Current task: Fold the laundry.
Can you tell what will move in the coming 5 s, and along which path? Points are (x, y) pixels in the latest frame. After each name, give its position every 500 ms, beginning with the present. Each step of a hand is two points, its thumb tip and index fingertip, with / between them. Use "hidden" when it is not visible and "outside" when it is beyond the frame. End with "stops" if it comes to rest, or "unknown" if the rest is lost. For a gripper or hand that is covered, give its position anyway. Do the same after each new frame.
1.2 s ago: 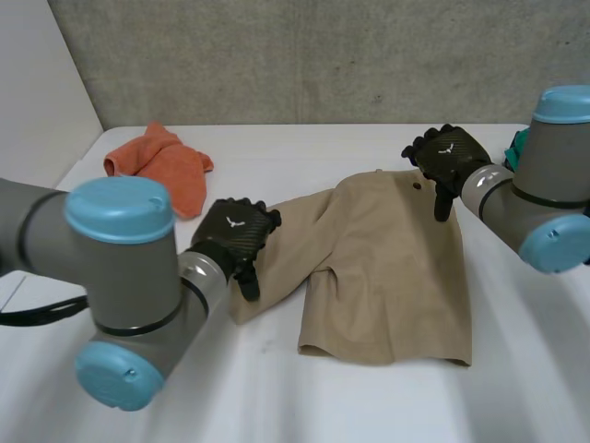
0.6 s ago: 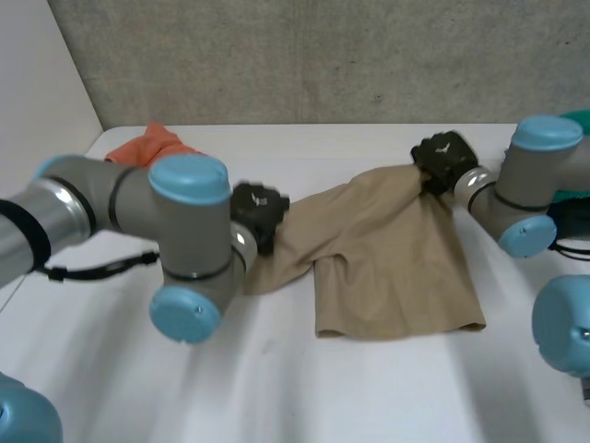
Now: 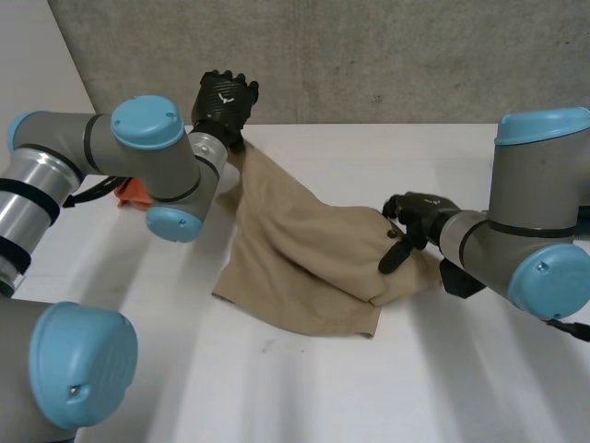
khaki shorts: (309, 251) (309, 251) (309, 251) (309, 251) (310, 248) (315, 238) (321, 226) (326, 214) (328, 211) (330, 208) (332, 218)
left black-gloved robot hand: (239, 150)/(254, 89) (290, 240)/(318, 180) (341, 329)/(381, 272) (361, 347)/(400, 299) (367, 318)/(396, 287) (328, 243)/(343, 203) (277, 156)/(280, 102) (227, 70)/(216, 0) (238, 160)/(244, 97) (249, 250)/(272, 195) (244, 252)/(274, 210)
right black-gloved robot hand: (383, 269)/(386, 213) (405, 277)/(396, 218) (427, 284)/(406, 223) (430, 280)/(406, 224) (433, 262)/(409, 221) (429, 224)/(409, 173) (423, 181)/(408, 114) (418, 138)/(407, 55) (419, 203)/(398, 136) (421, 268)/(388, 216) (437, 271)/(411, 245)

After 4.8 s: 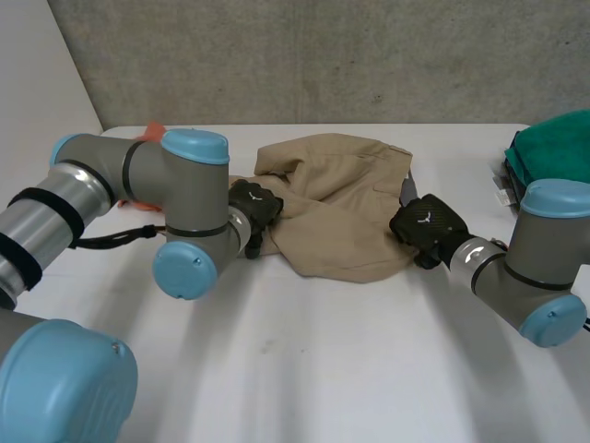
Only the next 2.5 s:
khaki shorts: (330, 208) (334, 233) (332, 255) (338, 247) (342, 251) (344, 262)
left black-gloved robot hand: (252, 256)/(279, 211) (231, 247)/(265, 207) (225, 272)/(252, 231) (228, 328)/(262, 275) (231, 334)/(264, 289) (234, 289)/(268, 254)
right black-gloved robot hand: (420, 263)/(395, 232) (463, 283)/(435, 265) (432, 293)/(408, 261) (434, 276)/(415, 242) (450, 303)/(427, 279) (458, 298)/(424, 266)

